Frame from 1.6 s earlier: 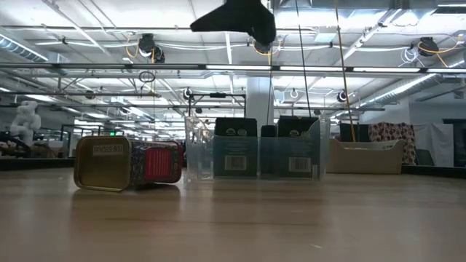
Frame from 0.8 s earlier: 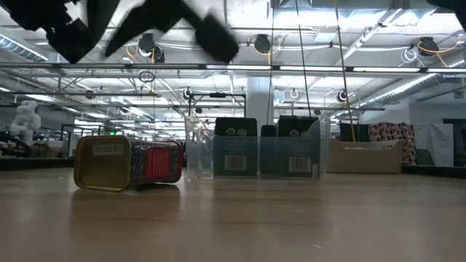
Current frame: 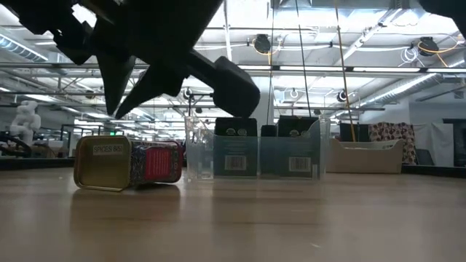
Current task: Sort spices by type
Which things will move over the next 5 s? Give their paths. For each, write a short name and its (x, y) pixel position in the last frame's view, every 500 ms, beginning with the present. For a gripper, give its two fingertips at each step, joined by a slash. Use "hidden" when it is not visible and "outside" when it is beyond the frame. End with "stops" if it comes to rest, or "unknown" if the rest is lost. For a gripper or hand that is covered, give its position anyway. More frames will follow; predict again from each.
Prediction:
smoked paprika tin with red lid: (128, 163) (112, 155) (96, 146) (54, 142) (38, 142) stops
robot's left gripper: (101, 53)/(81, 30) (108, 52)/(88, 29) (107, 53)/(87, 29) (107, 53)/(87, 30) (84, 40)/(46, 9) (102, 3)/outside (84, 17)/outside (42, 71)/(74, 58) (40, 84)/(79, 75) (31, 88)/(89, 73) (29, 112)/(86, 102)
robot's right gripper: (120, 111)/(120, 111) (118, 118)/(118, 118) (92, 146)/(92, 146) (74, 192)/(74, 192) (72, 146)/(72, 146) (203, 10)/(203, 10) outside outside outside outside outside

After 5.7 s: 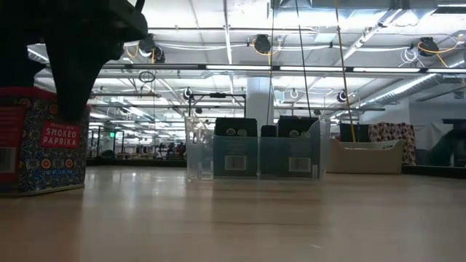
smoked paprika tin with red lid: (38, 142) (96, 109) (155, 77) (221, 77) (254, 105) (257, 129) (255, 136) (254, 137) hidden hidden hidden
robot's left gripper: (18, 128)/(70, 124) (27, 122)/(65, 117) (119, 60)/(138, 45) (214, 77)/(222, 67) (257, 100)/(262, 96) (261, 124)/(265, 124) (258, 132)/(261, 132) (258, 131)/(262, 132) (257, 131)/(261, 133) (256, 131)/(261, 133) (267, 127)/(273, 128)
robot's right gripper: outside outside outside outside outside (286, 2)/(286, 2) (286, 2)/(286, 2) (286, 2)/(286, 2) stops

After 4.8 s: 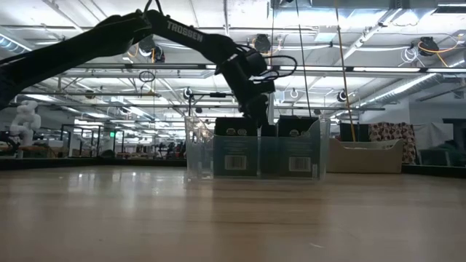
robot's left gripper: (262, 129)/(268, 130) (274, 124)/(279, 125) (268, 136)/(269, 136) (264, 138)/(264, 138) (264, 133)/(264, 133) (267, 65)/(267, 65) (247, 7)/(247, 7) outside (165, 33)/(165, 33) (150, 71)/(150, 70) (141, 73)/(141, 73)
robot's right gripper: (289, 3)/(289, 3) (290, 4)/(290, 4) (290, 4)/(290, 4) (289, 2)/(289, 2) (289, 2)/(289, 2) outside outside (317, 9)/(317, 9) (334, 36)/(334, 36) (350, 79)/(350, 79) (372, 88)/(372, 88)

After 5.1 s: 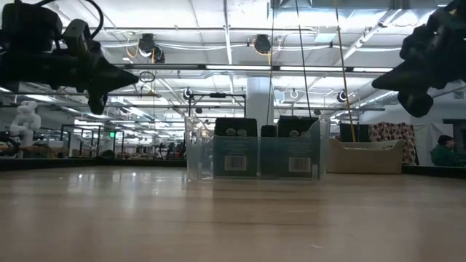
robot's left gripper: (139, 79)/(139, 78) (137, 81)/(137, 81) (131, 119)/(131, 119) (136, 107)/(136, 106) stops
robot's right gripper: (373, 86)/(373, 86) (369, 95)/(369, 95) stops

